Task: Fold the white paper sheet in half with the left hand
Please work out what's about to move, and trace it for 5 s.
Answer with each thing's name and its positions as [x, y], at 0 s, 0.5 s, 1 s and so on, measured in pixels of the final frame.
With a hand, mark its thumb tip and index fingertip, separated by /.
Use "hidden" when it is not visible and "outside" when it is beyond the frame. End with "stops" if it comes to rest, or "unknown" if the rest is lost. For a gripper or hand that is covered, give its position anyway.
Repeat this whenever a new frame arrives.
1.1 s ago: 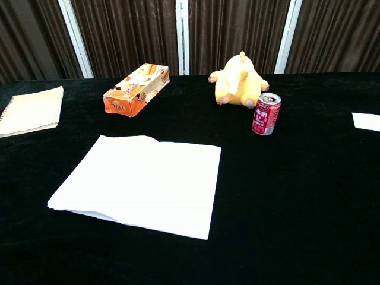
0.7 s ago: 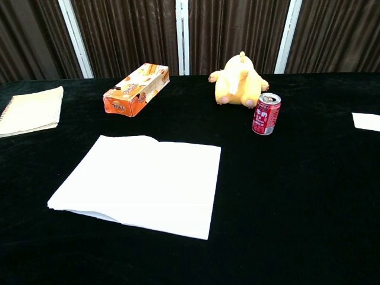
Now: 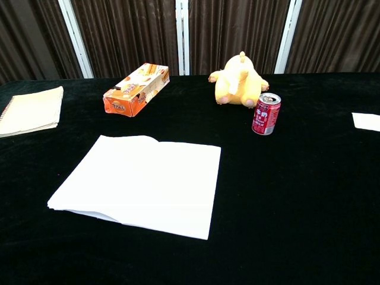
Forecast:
white paper notebook: [142, 182] [142, 182] [142, 182] [142, 182] [143, 182] [144, 181] [146, 179] [149, 173] [166, 175] [180, 184] [180, 186]
left five-fingered robot hand: outside [7, 180]/[25, 109] [42, 202]/[75, 139] [57, 212]/[92, 150] [63, 218]/[97, 155] [68, 209]/[101, 151] [74, 204]/[108, 153] [83, 182]/[118, 135] [111, 160]/[146, 103] [108, 153]/[139, 84] [81, 162]/[110, 86]

